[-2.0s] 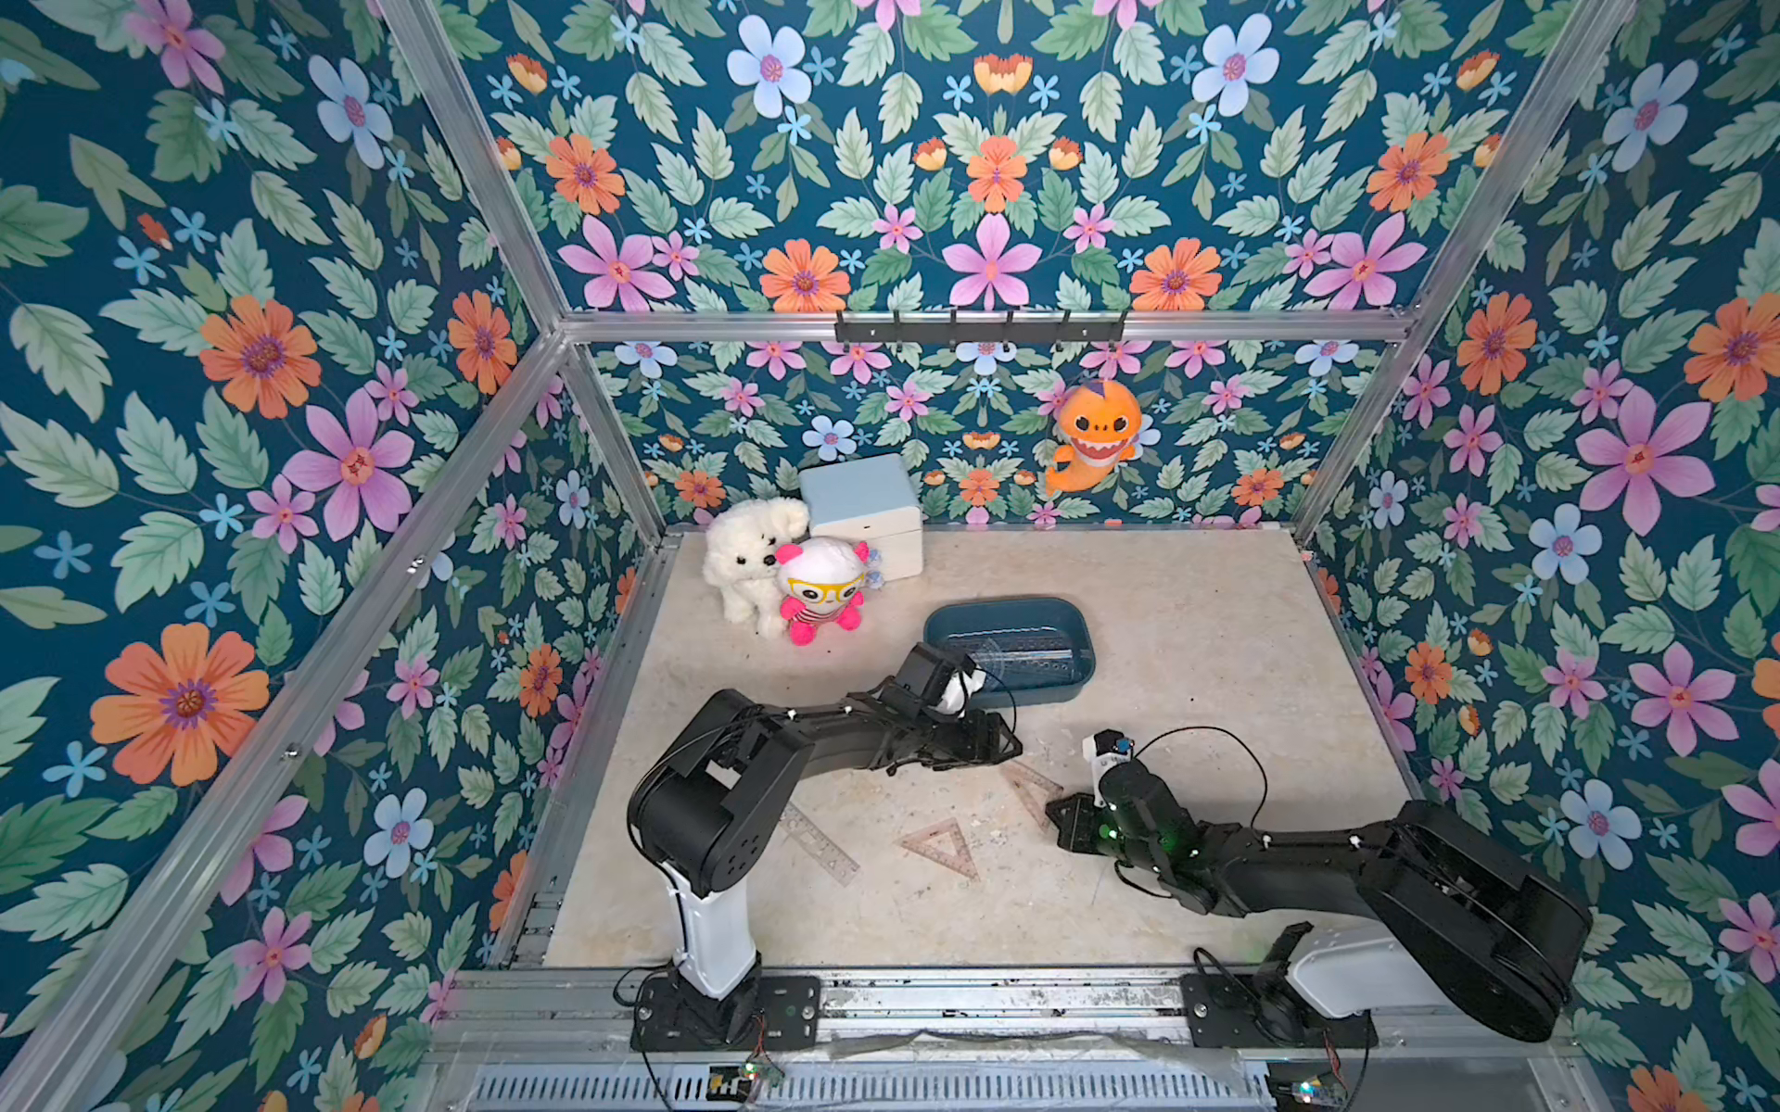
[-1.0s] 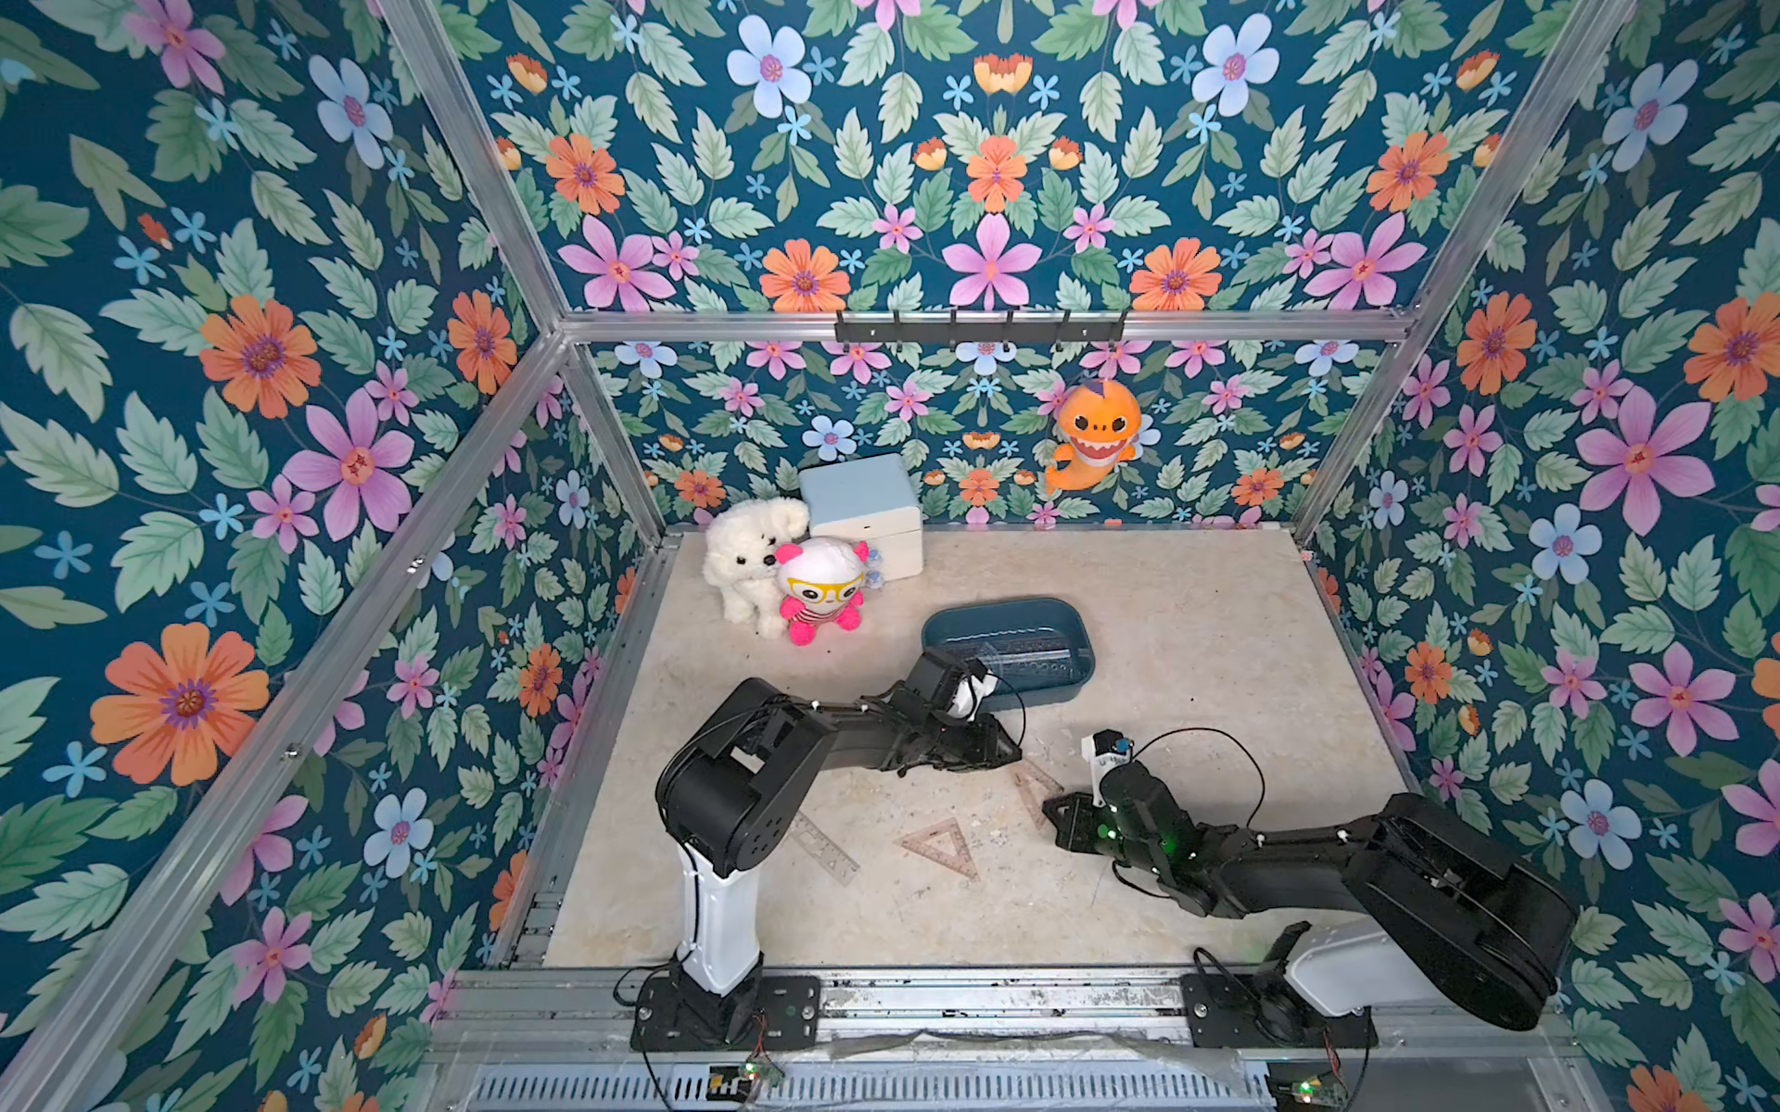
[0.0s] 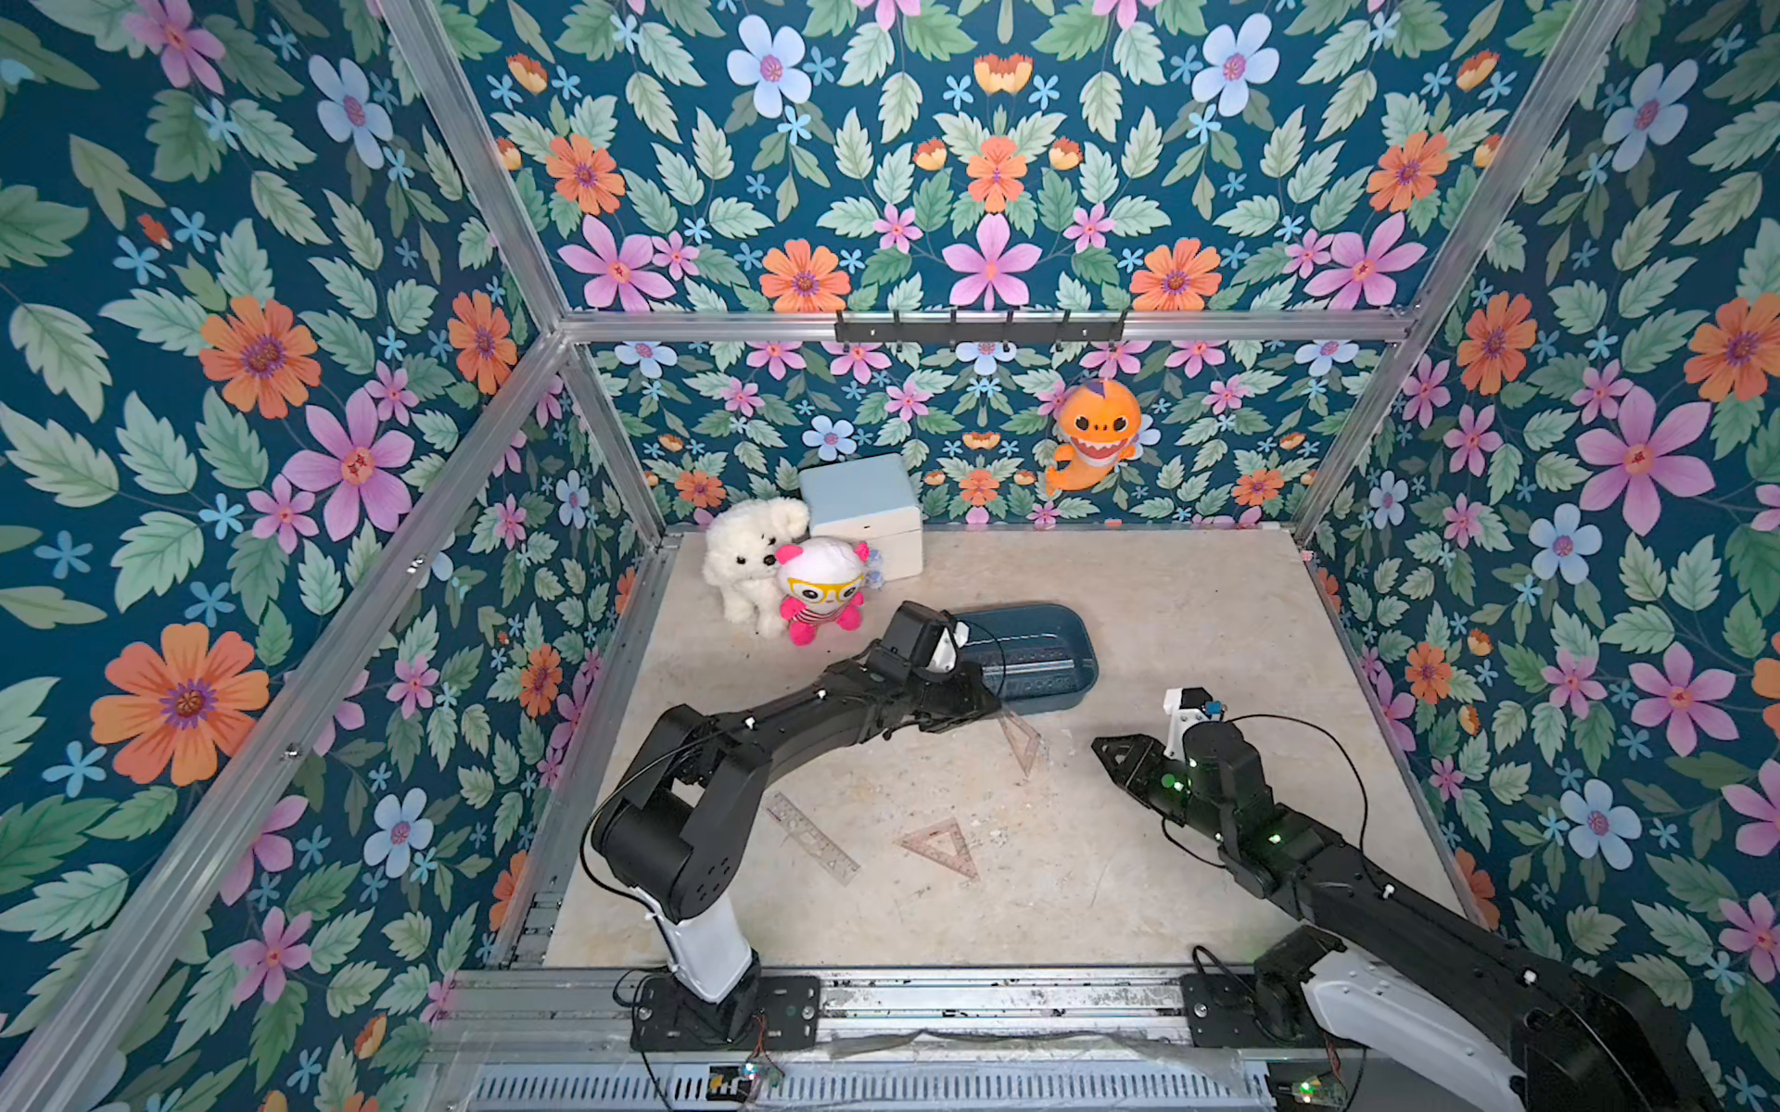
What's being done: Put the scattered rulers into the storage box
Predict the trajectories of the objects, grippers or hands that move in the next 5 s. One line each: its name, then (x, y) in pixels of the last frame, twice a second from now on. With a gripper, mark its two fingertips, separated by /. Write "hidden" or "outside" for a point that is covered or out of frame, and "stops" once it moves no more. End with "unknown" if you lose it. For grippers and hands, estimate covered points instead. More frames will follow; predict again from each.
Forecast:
long pink triangle ruler: (1021, 739) (1031, 674) (1035, 662) (1021, 645) (998, 656) stops
left gripper: (1001, 703)/(998, 712) (1005, 648)/(1002, 656) (1001, 642)/(998, 651) (971, 617)/(968, 628) (940, 642)/(940, 653) (934, 651)/(933, 663) (927, 661)/(925, 672) (921, 670)/(918, 681) (907, 718)/(904, 729) (904, 742)/(902, 753) (913, 750)/(911, 761)
right gripper: (1090, 748)/(1093, 739) (1062, 708)/(1061, 689) (1049, 692)/(1043, 676) (1040, 653)/(1043, 642) (1010, 659)/(1010, 648) (998, 685)/(998, 674) (986, 711)/(986, 700) (973, 737)/(973, 726) (938, 844)/(926, 811) (935, 890)/(913, 848) (953, 879)/(931, 839)

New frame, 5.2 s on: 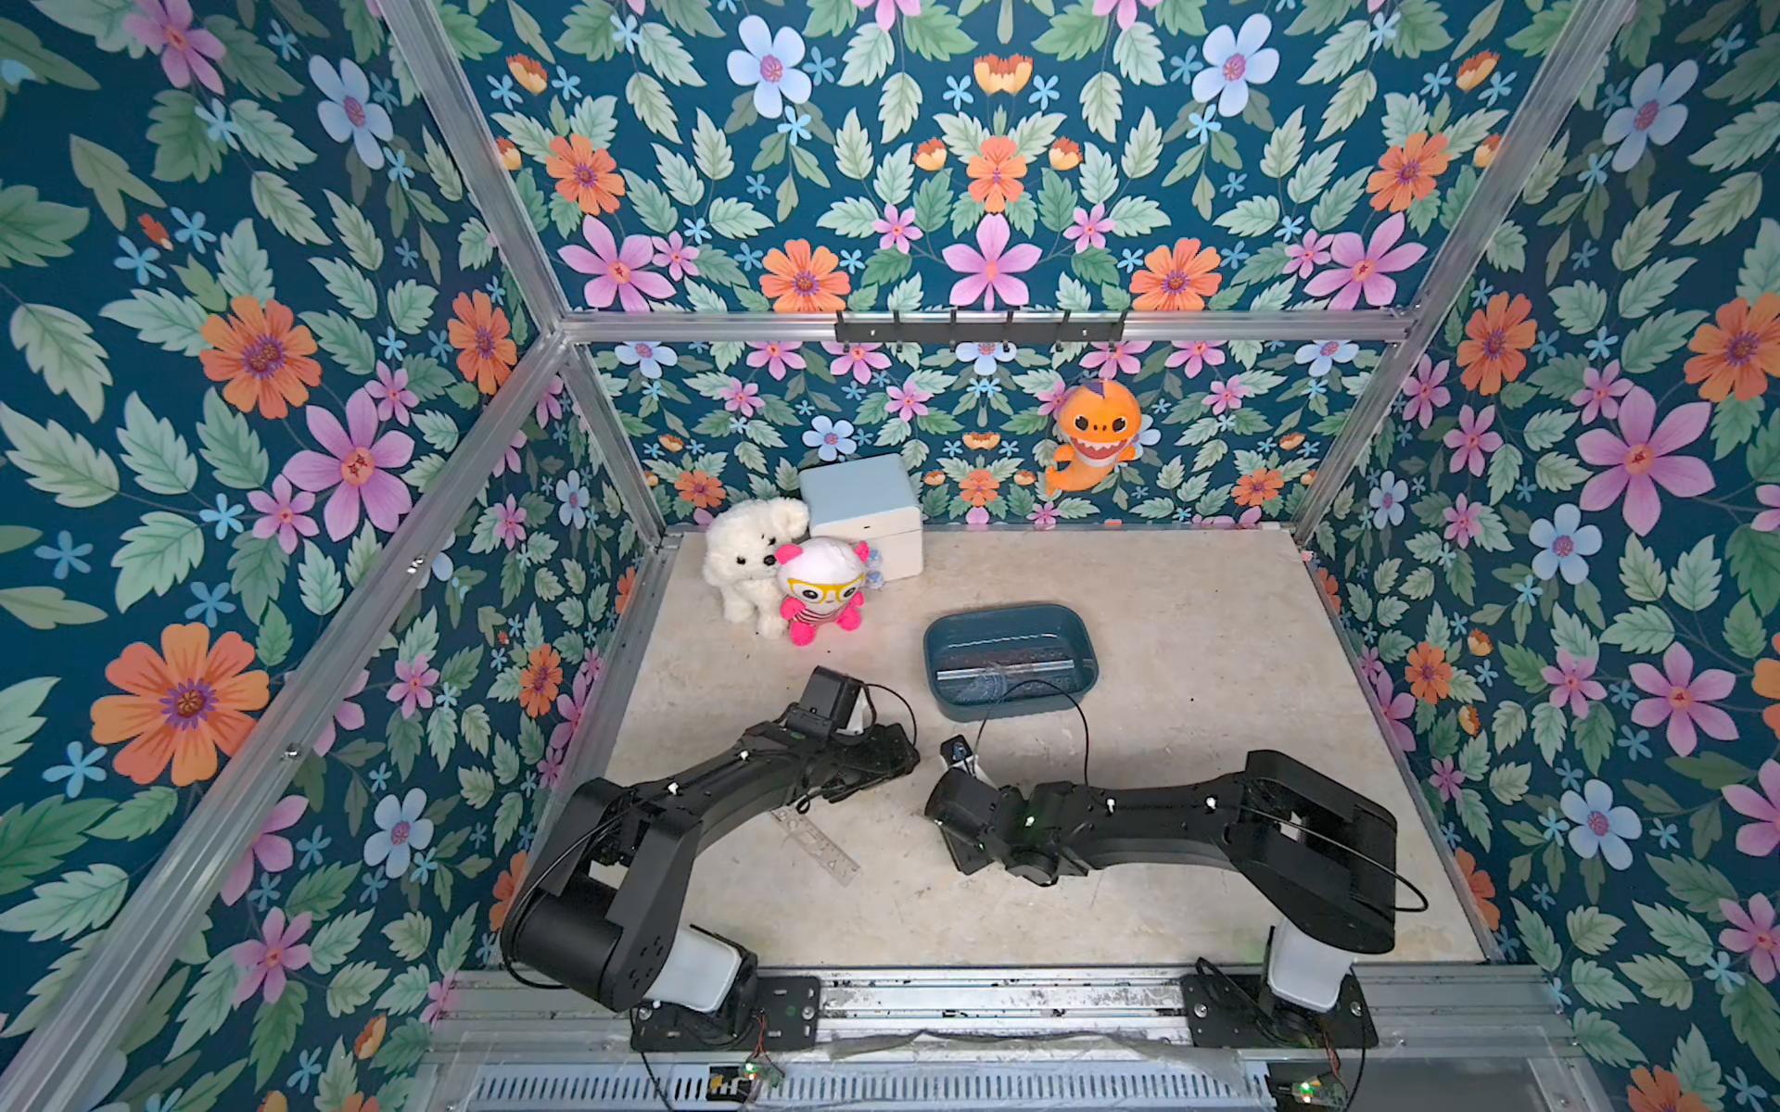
right gripper: (960, 870)/(940, 831) (978, 860)/(965, 821) (982, 848)/(973, 815) (979, 846)/(969, 816) (976, 845)/(965, 817) (975, 844)/(964, 817) (974, 843)/(962, 817) (968, 838)/(961, 818) stops

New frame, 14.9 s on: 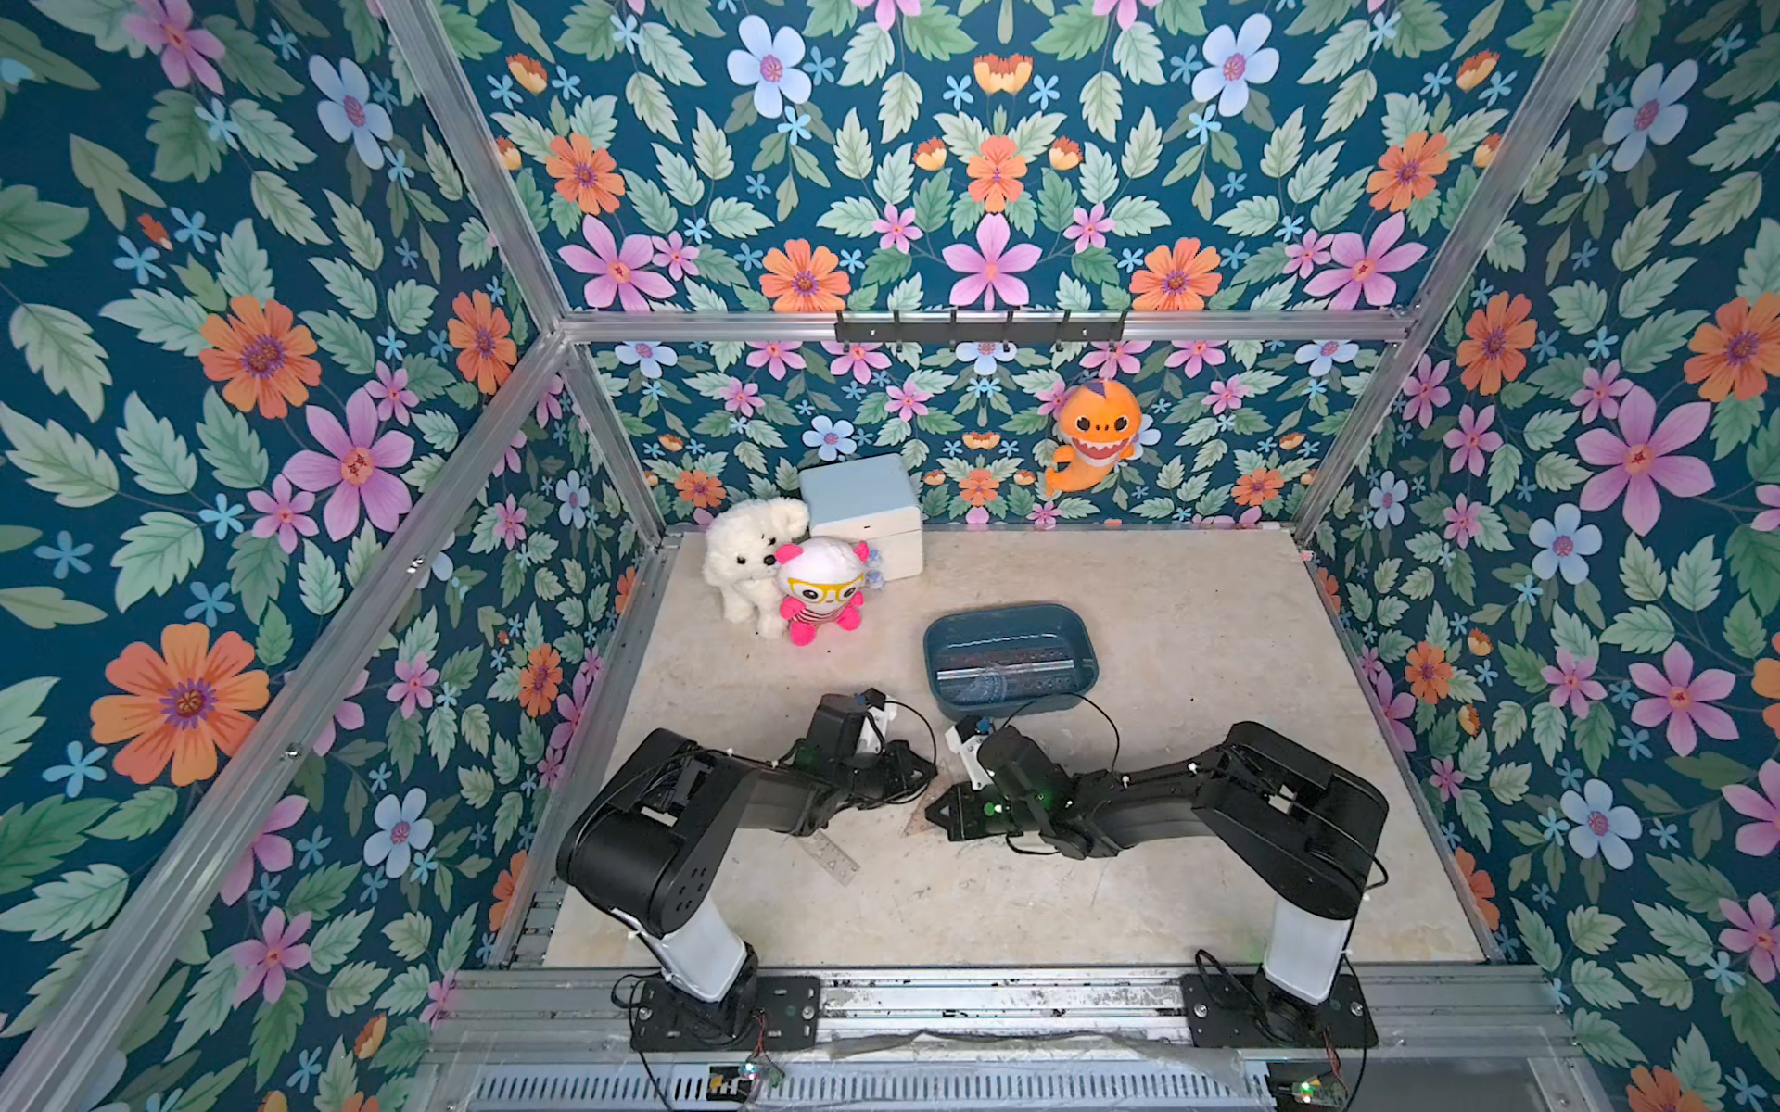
left gripper: (937, 764)/(934, 773) (934, 781)/(932, 790) (930, 781)/(927, 790) (926, 782)/(923, 790) (922, 784)/(919, 792) (921, 784)/(918, 792) (921, 784)/(918, 792) (921, 784)/(918, 792) (909, 792)/(907, 801) (909, 805)/(906, 814) (928, 798)/(925, 807)

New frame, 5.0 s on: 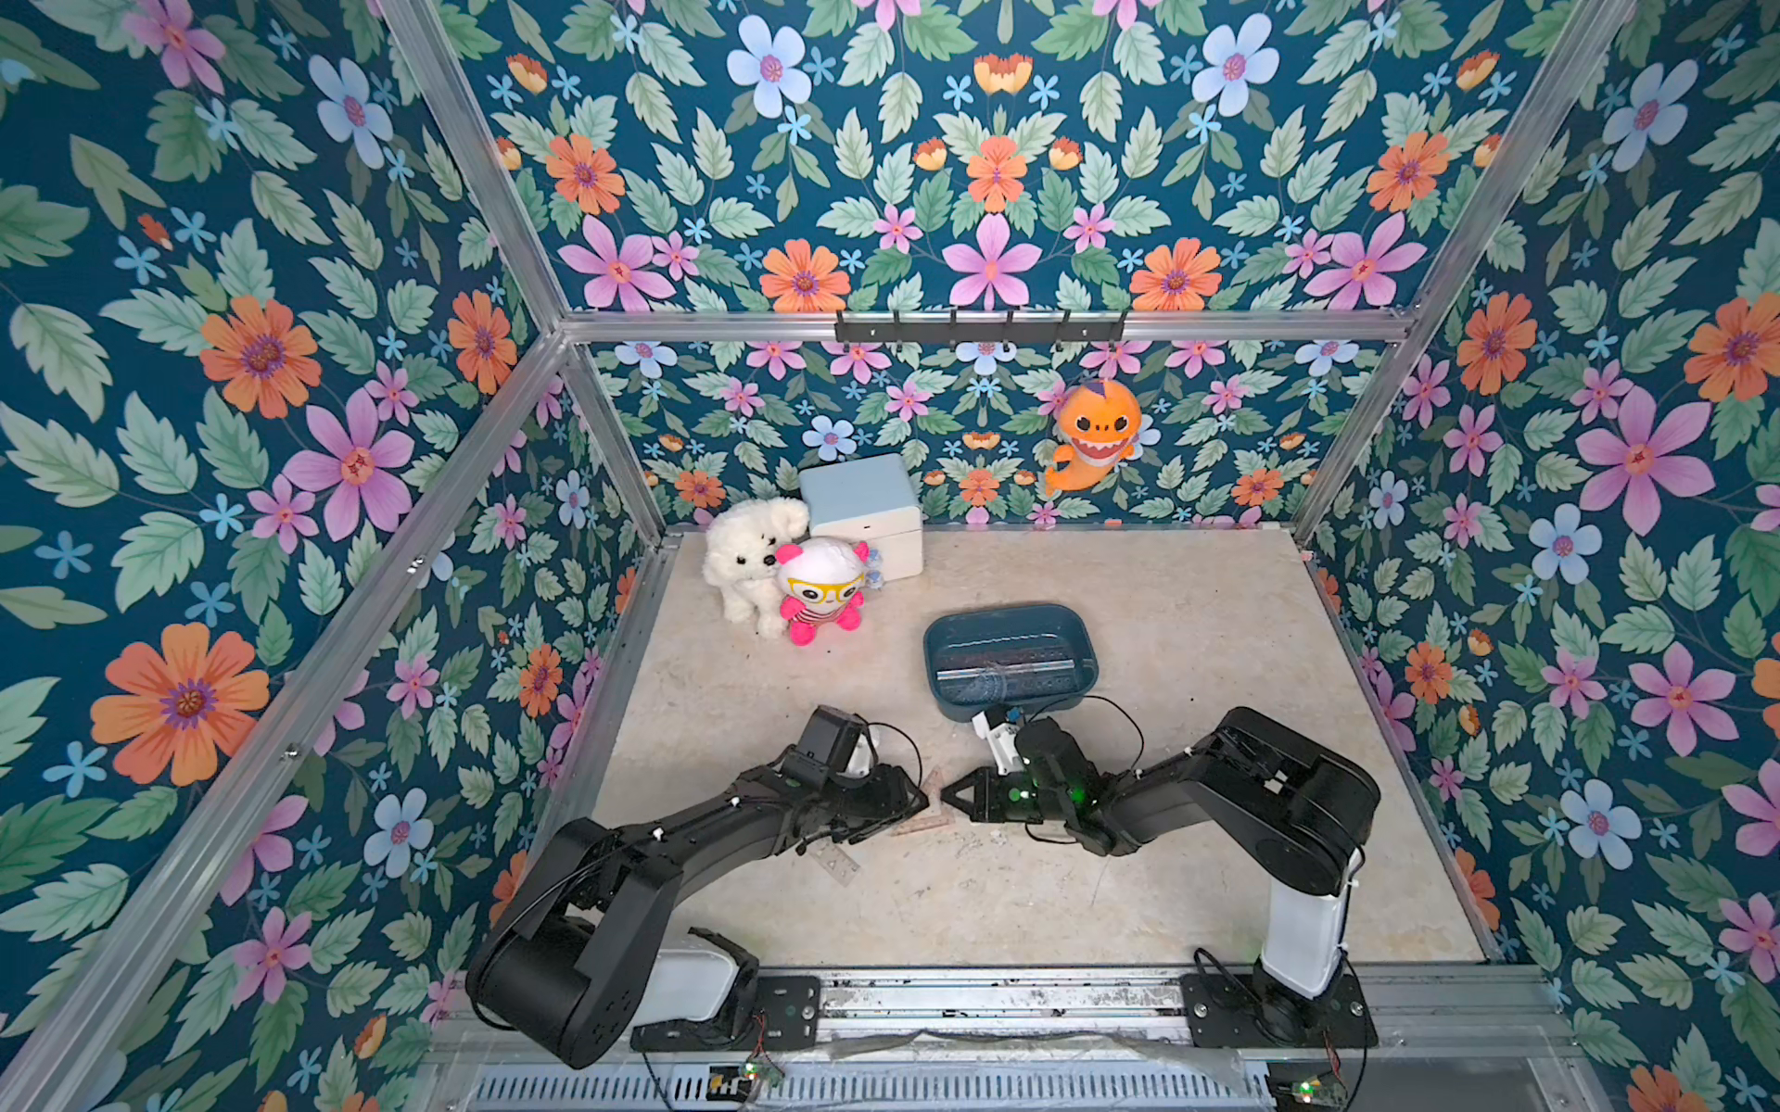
small pink triangle ruler: (923, 809) (926, 820) (932, 826) (971, 687) (1012, 663) stops
clear straight ruler: (812, 837) (812, 837) (812, 837) (812, 837) (812, 837) (812, 837) (812, 837) hidden hidden (896, 840) (940, 840)
left gripper: (929, 798)/(926, 806) (937, 809)/(934, 817) (946, 815)/(943, 823) (976, 678)/(971, 687) (1030, 646)/(1024, 654) (1047, 635)/(1035, 650) (942, 638)/(934, 657) (845, 661)/(844, 680) (797, 673)/(804, 693) (836, 719)/(840, 736) (902, 781)/(900, 794)
right gripper: (940, 801)/(940, 792) (943, 801)/(943, 792) (954, 806)/(954, 798) (1029, 753)/(1029, 745) (1068, 737)/(1068, 729) (1076, 729)/(1076, 721) (963, 759)/(963, 751) (862, 810)/(854, 792) (839, 853)/(817, 820) (890, 857)/(870, 820) (942, 848)/(930, 816)

